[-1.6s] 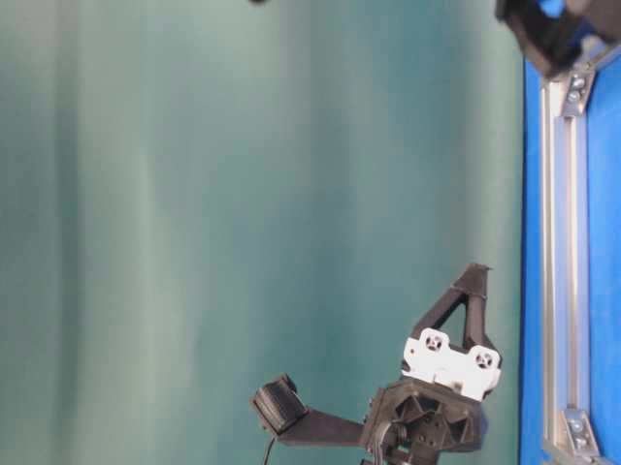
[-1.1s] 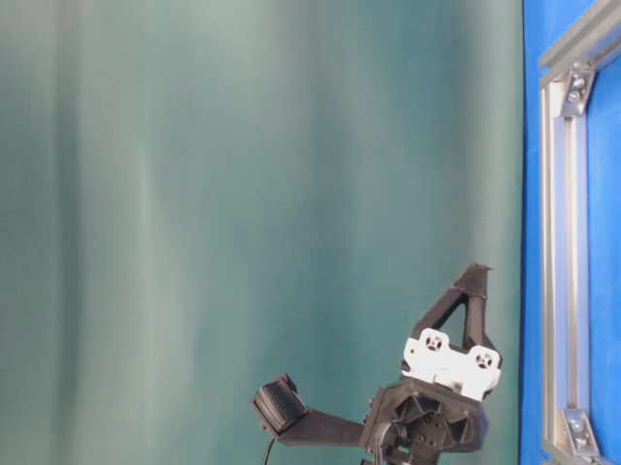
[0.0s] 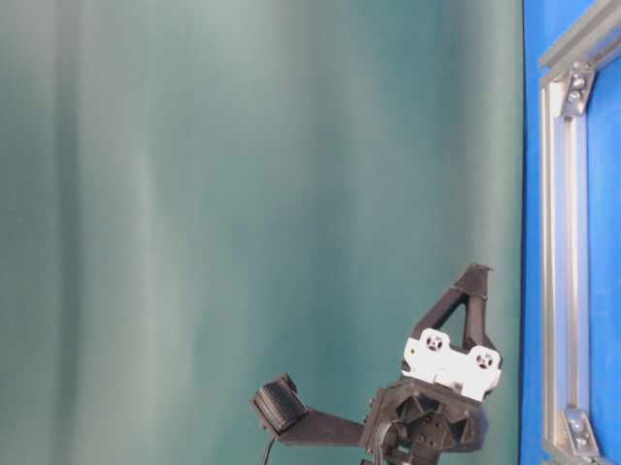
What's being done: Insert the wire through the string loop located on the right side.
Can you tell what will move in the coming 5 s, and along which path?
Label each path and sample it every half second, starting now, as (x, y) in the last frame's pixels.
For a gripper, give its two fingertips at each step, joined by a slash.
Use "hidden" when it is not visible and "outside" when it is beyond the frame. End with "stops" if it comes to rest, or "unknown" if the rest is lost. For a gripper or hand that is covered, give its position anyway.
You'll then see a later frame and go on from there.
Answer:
left gripper: (486, 266)/(482, 265) (486, 266)/(482, 265) (486, 266)/(482, 265) (486, 266)/(482, 265) (486, 266)/(482, 265) (486, 266)/(482, 265) (486, 266)/(482, 265) (488, 266)/(484, 265) (547, 286)/(541, 284) (586, 236)/(578, 234) (598, 144)/(591, 142)

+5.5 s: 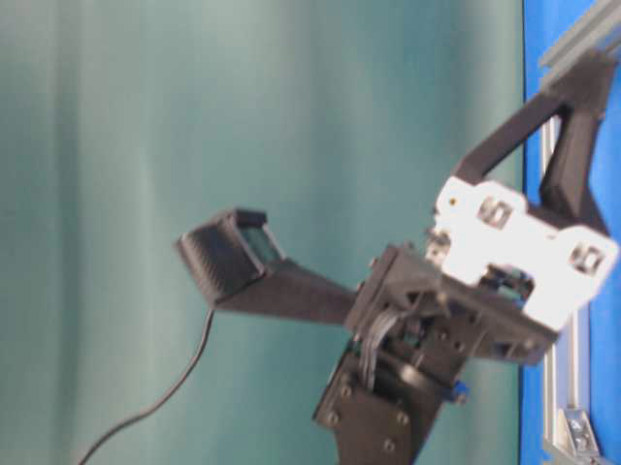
left gripper: (610, 56)/(603, 54) (619, 35)/(618, 35) (619, 23)/(619, 30) outside outside outside outside outside outside outside outside

